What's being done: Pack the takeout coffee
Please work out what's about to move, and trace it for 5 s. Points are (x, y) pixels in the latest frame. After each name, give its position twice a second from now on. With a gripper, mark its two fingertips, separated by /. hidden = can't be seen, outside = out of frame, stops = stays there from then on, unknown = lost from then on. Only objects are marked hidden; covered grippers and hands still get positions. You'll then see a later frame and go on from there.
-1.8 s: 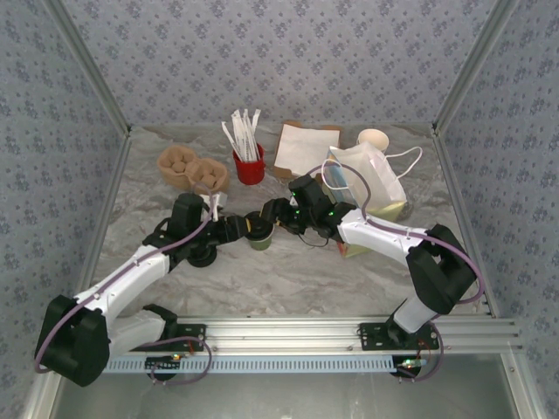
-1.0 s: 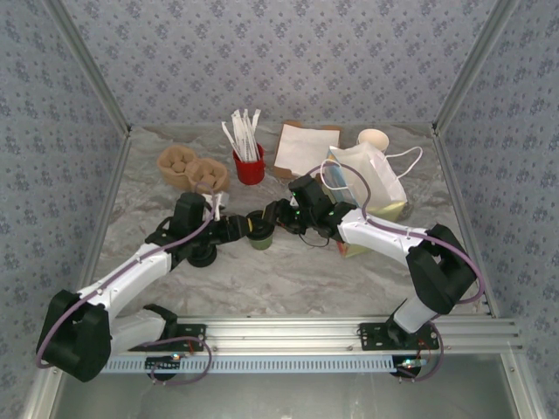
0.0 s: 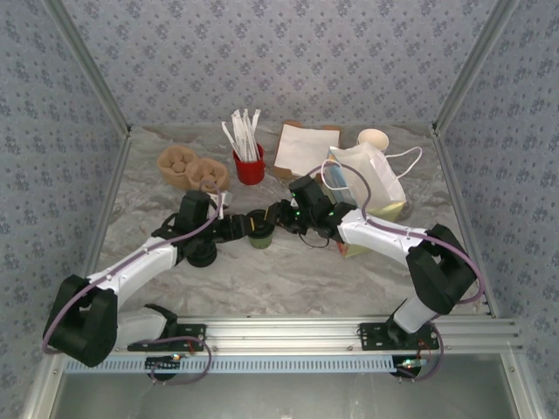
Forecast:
robot's left gripper: (243, 228)/(253, 225) (245, 227)/(254, 224) (244, 227)/(253, 224) (244, 227)/(253, 224) (238, 223)/(249, 219) (241, 221)/(252, 218) (245, 221)/(253, 219) (241, 225)/(251, 222) (238, 219)/(250, 216) (223, 197)/(237, 194) (236, 212)/(262, 219)
robot's right gripper: (268, 217)/(276, 221) (268, 217)/(276, 221) (268, 217)/(276, 222) (267, 217)/(276, 222) (266, 218)/(277, 223) (266, 220)/(278, 224) (266, 220)/(277, 225) (265, 221)/(278, 225) (268, 222)/(283, 226) (266, 206)/(282, 209) (277, 201)/(293, 204)

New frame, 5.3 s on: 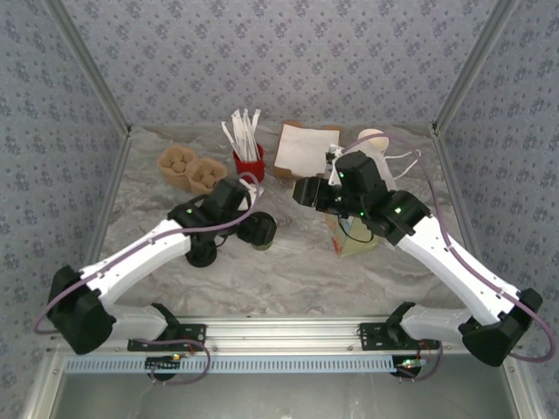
green coffee cup with black lid: (259, 230) (259, 230) (259, 230) (250, 223) (211, 223) (177, 225) stops
robot's left gripper: (243, 216)/(271, 229) (246, 219)/(271, 232) (248, 220)/(268, 231) (235, 215)/(256, 222) (195, 217)/(218, 218) (161, 223)/(184, 217) (153, 217)/(184, 208) (167, 175)/(195, 175) (178, 161)/(201, 163) (181, 170)/(202, 174) (184, 171)/(200, 174)
robot's right gripper: (295, 190)/(311, 194) (306, 188)/(321, 193) (308, 186)/(324, 192) (308, 188)/(323, 193) (303, 185)/(318, 191) (299, 183)/(314, 188) (312, 171)/(327, 176) (347, 163)/(361, 170) (372, 167)/(385, 176) (376, 174)/(389, 183) (375, 175)/(387, 185)

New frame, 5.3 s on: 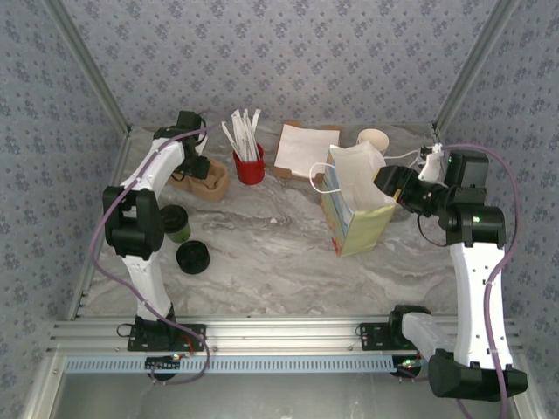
robot's left gripper: (185, 171)/(200, 174) (184, 166)/(200, 170) (183, 162)/(200, 166) (187, 169)/(200, 172) (187, 169)/(199, 172) (184, 164)/(196, 167) (181, 167)/(199, 171) (160, 156)/(183, 155) (149, 163)/(168, 156) (157, 164)/(169, 158) (160, 162)/(164, 160)

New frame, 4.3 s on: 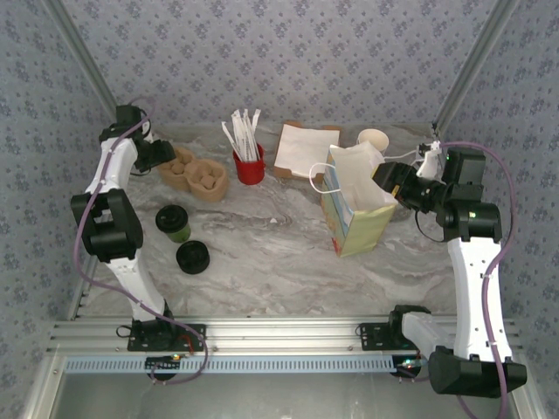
brown pulp cup carrier: (192, 169) (193, 165) (198, 162) (220, 162) (241, 161) (290, 192) (296, 190) (301, 187) (307, 183) (314, 182) (312, 186)
robot's left gripper: (154, 164)/(170, 158) (160, 165)/(167, 162) (157, 152)/(159, 151) (148, 130)/(150, 129) (195, 137)/(196, 138) (253, 156)/(254, 156) (260, 152)/(261, 153) (263, 150)/(264, 151) (244, 137)/(260, 151) (278, 163)/(291, 181) (300, 178)/(308, 198)
robot's right gripper: (372, 173)/(384, 183) (372, 173)/(383, 183) (373, 172)/(384, 181) (374, 165)/(385, 173) (361, 171)/(369, 169) (336, 199)/(340, 190) (326, 209)/(331, 199) (326, 205)/(328, 203) (336, 200)/(337, 200) (342, 196)/(343, 196) (331, 204)/(332, 204)

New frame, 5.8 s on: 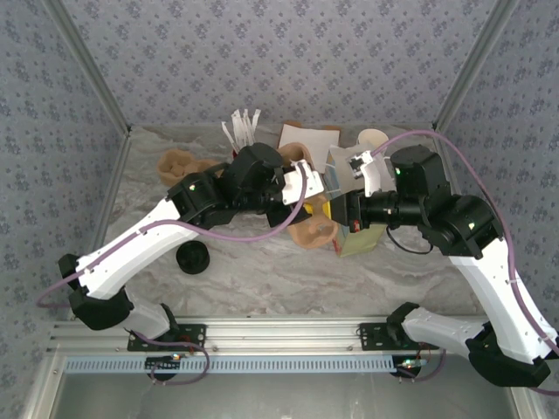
brown pulp cup carrier: (304, 196) (304, 196) (302, 193) (294, 187) (291, 185) (286, 179) (284, 174) (283, 179) (280, 186) (276, 189) (273, 191)
paper bag with white handles: (359, 199) (359, 199) (359, 199) (359, 199) (359, 199) (351, 199) (326, 204) (308, 208) (294, 211) (288, 215) (286, 216)
robot's left gripper: (302, 185)/(310, 207) (303, 187)/(309, 204) (299, 186)/(306, 202) (290, 180)/(299, 195) (287, 178)/(296, 192) (281, 171)/(291, 186) (280, 163)/(289, 179) (280, 172)/(289, 187) (276, 178)/(284, 192) (273, 181)/(280, 195) (269, 183)/(276, 197)
robot's right gripper: (325, 208)/(325, 208) (325, 207)/(325, 206) (358, 189)/(370, 187) (398, 176)/(414, 185) (387, 163)/(401, 173) (374, 170)/(378, 172) (349, 178)/(350, 178) (330, 183)/(331, 183) (319, 187)/(320, 188) (312, 191)/(313, 191) (310, 192)/(311, 192)

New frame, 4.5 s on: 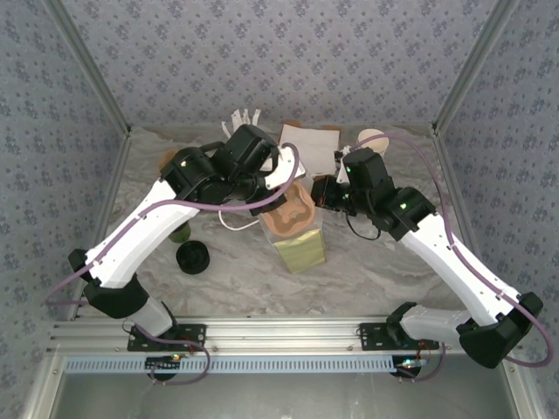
brown pulp cup carrier: (276, 189) (273, 191) (274, 201) (278, 209) stops
paper bag with white handles: (288, 215) (286, 216) (287, 215) (289, 220) (293, 222) stops
robot's left gripper: (273, 181)/(280, 195) (269, 183)/(276, 197) (275, 195)/(281, 208) (281, 202)/(287, 215) (286, 208)/(292, 220) (286, 207)/(292, 219) (288, 210)/(293, 222) (284, 208)/(289, 219) (281, 210)/(286, 219) (285, 208)/(289, 218) (287, 209)/(291, 219)
robot's right gripper: (312, 191)/(313, 191) (310, 192)/(311, 192) (310, 190)/(311, 191) (310, 193)/(310, 194) (309, 195)/(310, 195) (309, 196)/(309, 197) (310, 197)/(311, 197) (308, 199)/(309, 199) (308, 201)/(309, 201) (312, 200)/(312, 201) (313, 199)/(314, 200)

